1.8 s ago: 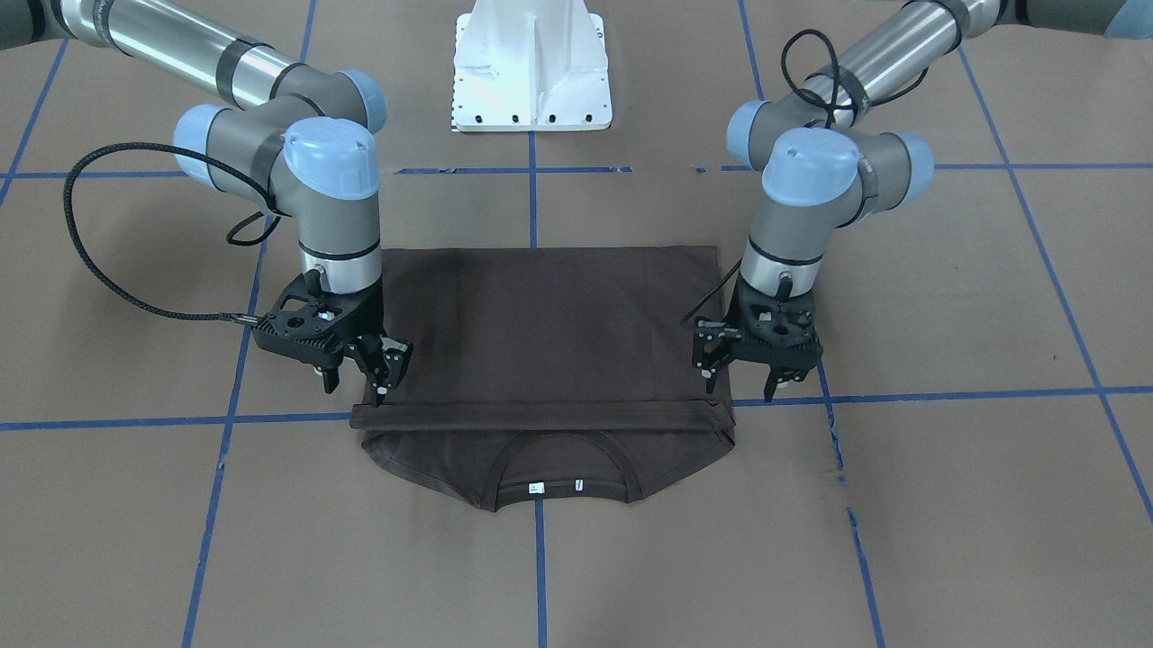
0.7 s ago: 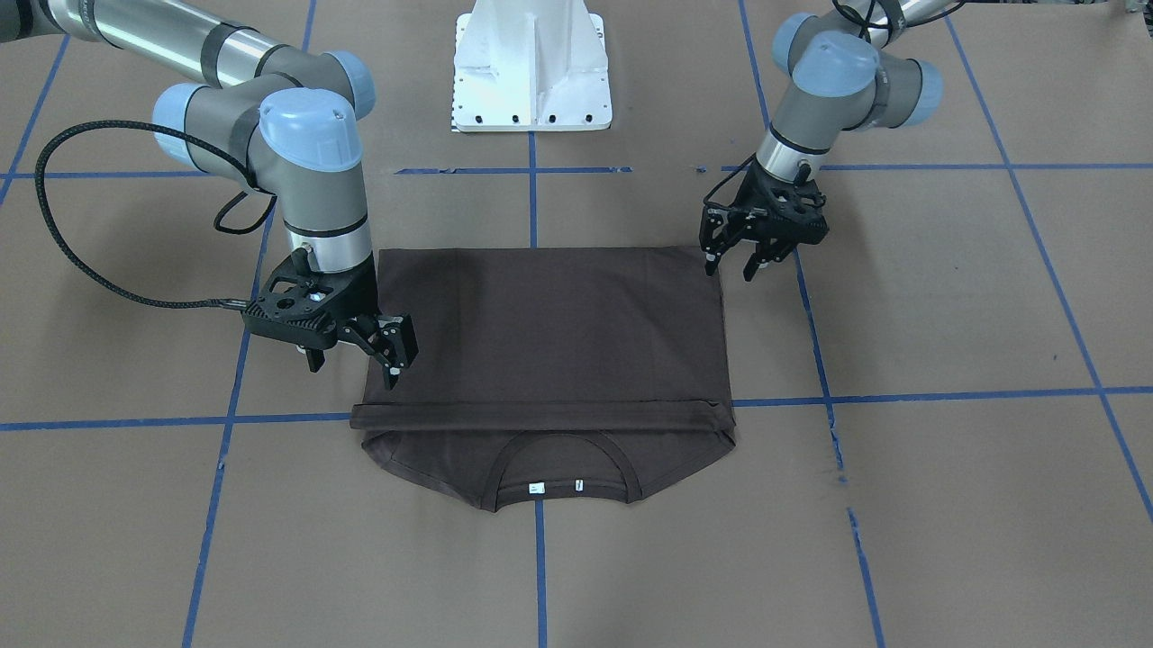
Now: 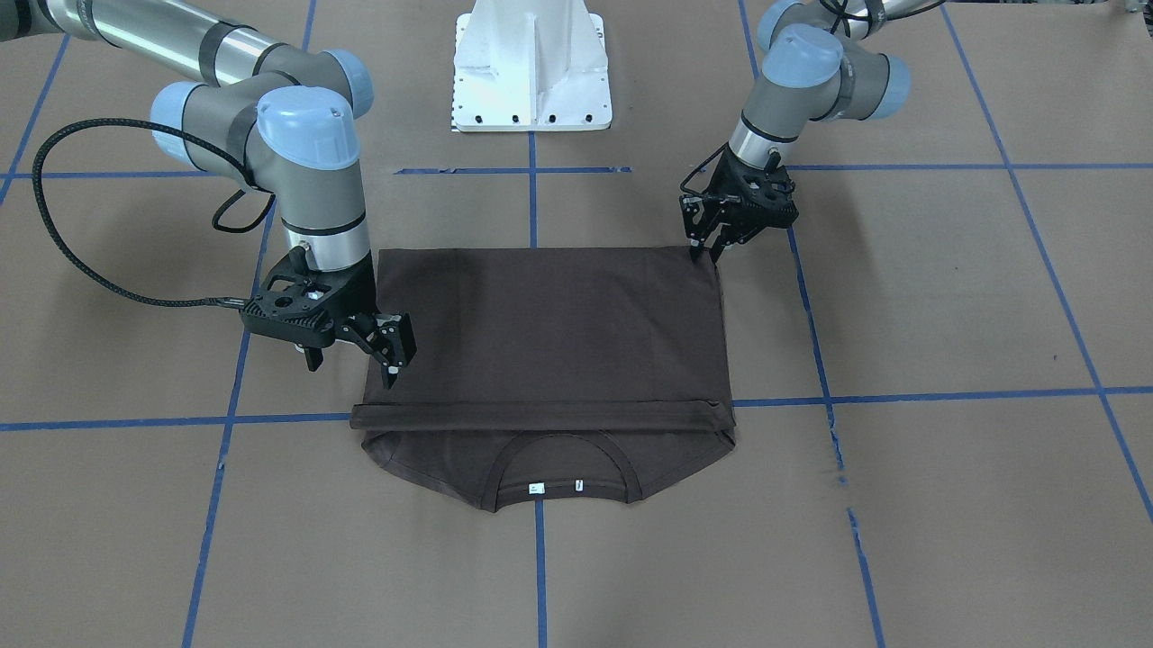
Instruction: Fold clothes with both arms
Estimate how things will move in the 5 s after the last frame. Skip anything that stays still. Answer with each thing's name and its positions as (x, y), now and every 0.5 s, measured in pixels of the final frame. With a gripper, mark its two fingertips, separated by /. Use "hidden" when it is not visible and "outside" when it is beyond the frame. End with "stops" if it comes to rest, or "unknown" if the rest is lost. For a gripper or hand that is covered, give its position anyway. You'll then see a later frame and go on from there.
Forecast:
dark brown T-shirt: (546, 367) (569, 374) (593, 383) (626, 427) (648, 455) (655, 459) (659, 461) (659, 461) (659, 461) (649, 450) (623, 423)
robot's left gripper: (715, 261)/(689, 257) (707, 262)/(706, 262) (783, 337)/(781, 336) (819, 497)/(818, 497) (862, 572)/(858, 571) (923, 552)/(850, 532) (915, 531)/(835, 508) (905, 527)/(826, 504) (903, 526)/(825, 504) (900, 524)/(822, 502) (875, 514)/(800, 492)
robot's right gripper: (388, 384)/(320, 368) (387, 383)/(320, 368) (388, 383)/(320, 368) (391, 382)/(323, 367) (407, 377)/(340, 361) (468, 385)/(411, 368) (518, 381)/(471, 367) (520, 368)/(479, 357) (517, 366)/(482, 356) (501, 362)/(498, 361) (504, 347)/(503, 346)

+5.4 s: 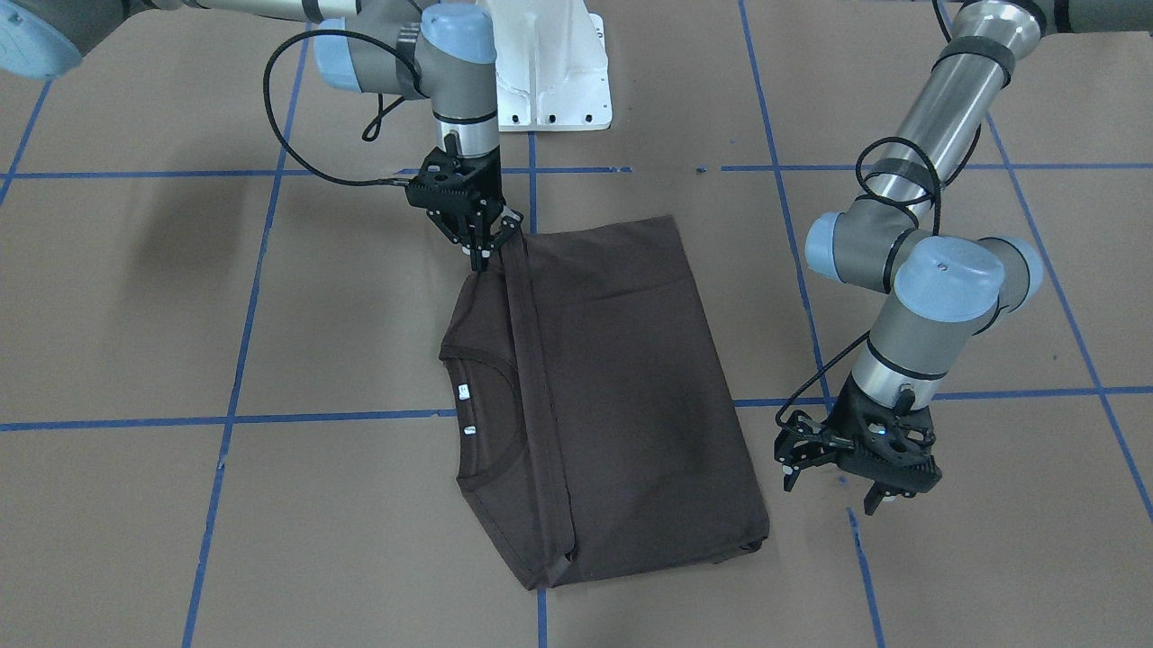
dark brown T-shirt: (602, 401) (555, 346) (547, 337) (543, 334) stops
robot's right gripper: (483, 273)/(481, 273) (447, 211)/(446, 211) (449, 197)/(431, 195) (471, 179)/(414, 178) (494, 159)/(438, 170) (488, 162)/(449, 172) (482, 168)/(447, 177) (475, 173)/(455, 178) (468, 178)/(466, 178) (455, 183)/(454, 183) (448, 169)/(447, 169)

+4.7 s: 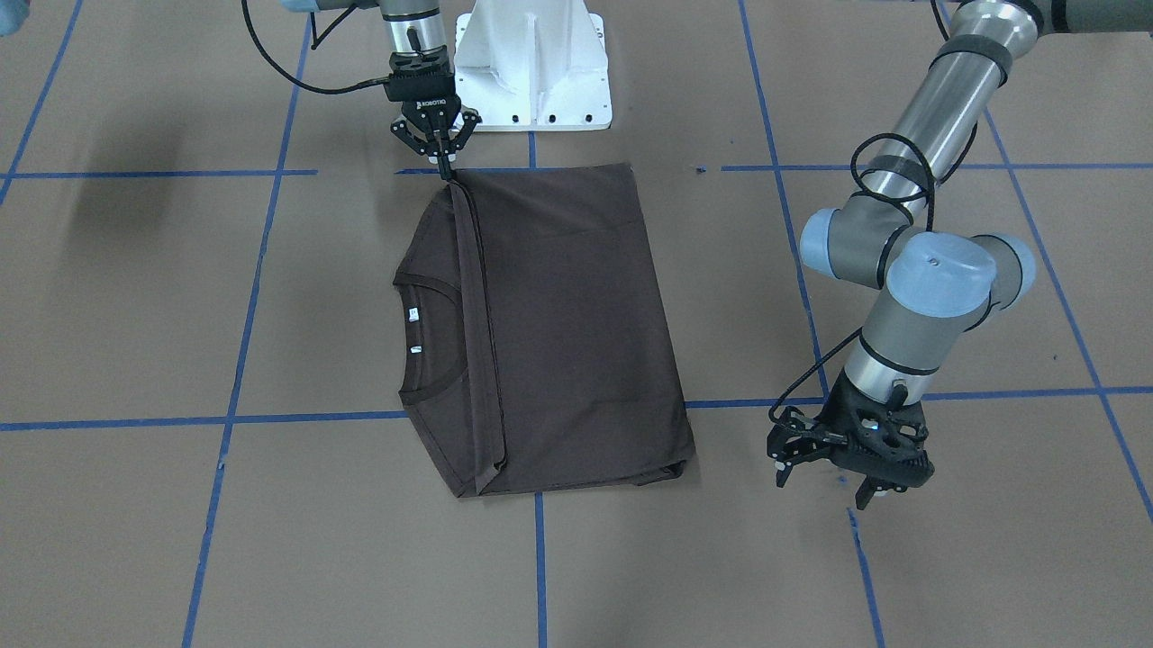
robot's left gripper: (855, 505)/(781, 483) (855, 505)/(781, 483) (853, 504)/(780, 483) (853, 504)/(780, 483) (853, 504)/(780, 482) (853, 503)/(780, 482) (851, 503)/(778, 482) (833, 494)/(761, 473) (764, 417)/(699, 398) (716, 260)/(663, 243) (666, 192)/(633, 188)
robot's right gripper: (449, 179)/(448, 179) (446, 166)/(445, 166) (461, 161)/(428, 165) (468, 178)/(411, 187) (474, 198)/(417, 203) (461, 200)/(403, 203) (429, 221)/(370, 221) (416, 241)/(352, 242) (444, 231)/(383, 236) (429, 219)/(375, 222) (426, 221)/(373, 223)

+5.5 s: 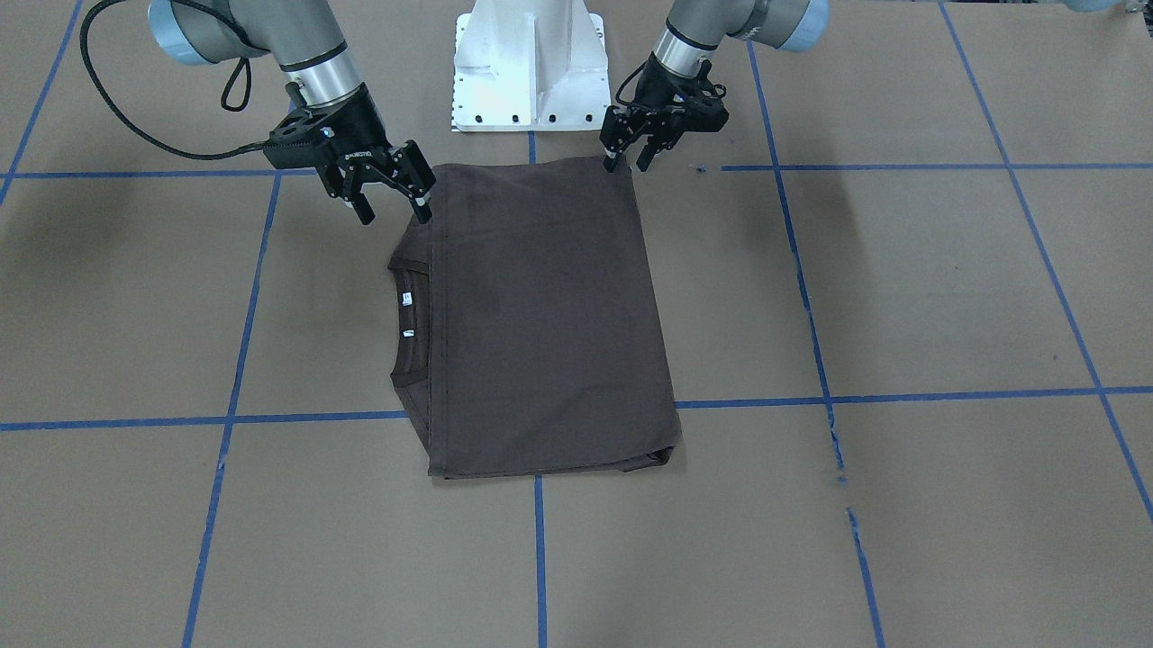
robot's left gripper: (638, 171)/(608, 172) (629, 163)/(605, 165) (628, 163)/(605, 165) (626, 164)/(605, 166) (623, 166)/(606, 167) (612, 166)/(611, 166) (606, 163)/(605, 163) stops
robot's right gripper: (425, 221)/(373, 223) (425, 222)/(372, 223) (424, 223)/(371, 225) (424, 223)/(371, 225) (424, 224)/(371, 225) (425, 225)/(372, 225) (455, 220)/(415, 210) (454, 200)/(418, 186) (451, 198)/(416, 184) stops

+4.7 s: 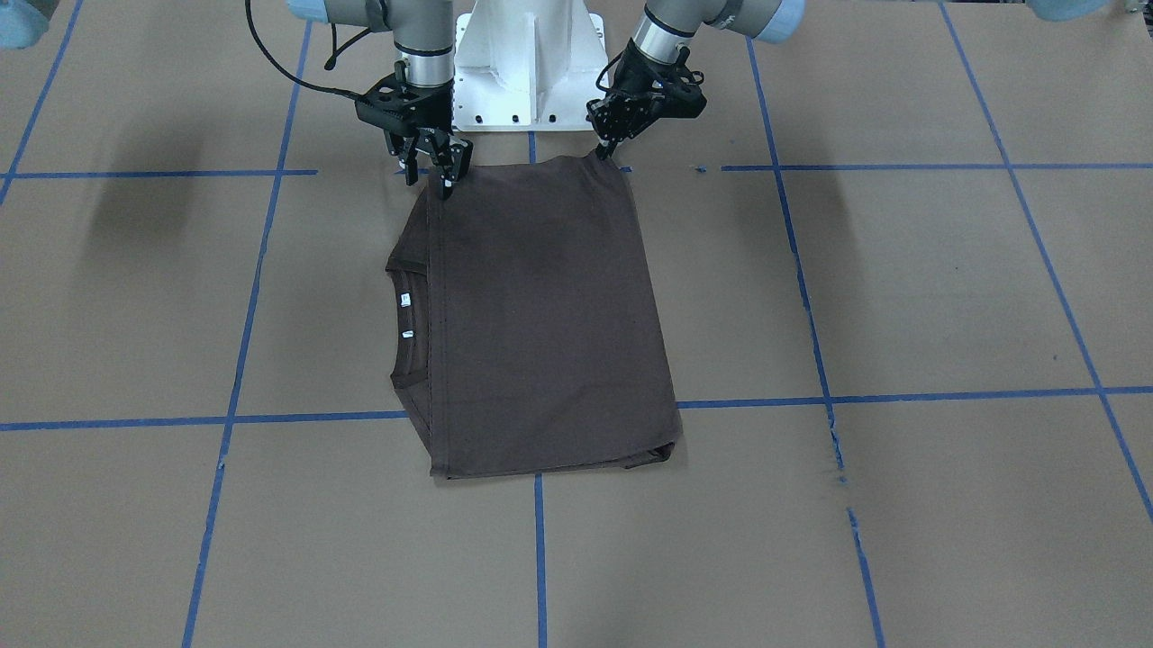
dark brown T-shirt: (535, 320) (535, 320) (535, 315) (534, 306) (532, 292) (527, 270) (523, 249) (522, 258) (521, 270) stops
robot's left gripper: (601, 160)/(600, 160) (601, 160)/(600, 160) (601, 159)/(600, 159) (598, 153)/(597, 153) (598, 81)/(597, 81) (602, 34)/(601, 34) (612, 152)/(611, 152) (624, 242)/(623, 242) (634, 275)/(633, 275) (638, 283)/(637, 283) (642, 295)/(641, 295)
robot's right gripper: (446, 197)/(413, 184) (443, 196)/(419, 186) (432, 195)/(430, 194) (436, 192)/(434, 191) (421, 121)/(419, 120) (403, 86)/(401, 86) (426, 190)/(423, 189) (434, 281)/(432, 280) (440, 309)/(438, 308) (436, 314)/(434, 312) (431, 317)/(429, 316)

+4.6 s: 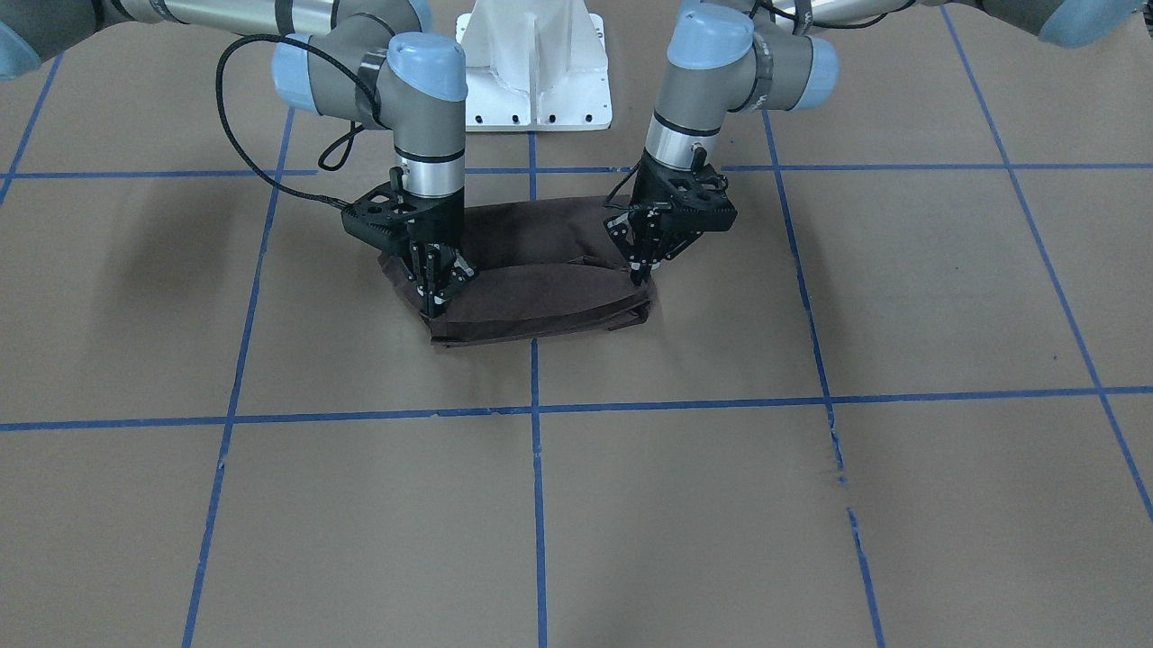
robot's left gripper: (638, 284)/(637, 284) (643, 298)/(642, 298) (670, 304)/(632, 300) (694, 304)/(631, 295) (696, 302)/(633, 294) (704, 297)/(641, 289) (704, 296)/(641, 288) (694, 301)/(632, 295) (681, 321)/(621, 319) (697, 328)/(637, 327) (742, 353)/(680, 353)
robot's right gripper: (435, 314)/(433, 313) (431, 317)/(429, 316) (465, 301)/(427, 288) (509, 263)/(449, 255) (504, 276)/(443, 271) (503, 312)/(441, 304) (480, 394)/(415, 378) (467, 431)/(399, 415) (465, 425)/(396, 410) (458, 425)/(389, 409) (453, 423)/(385, 407)

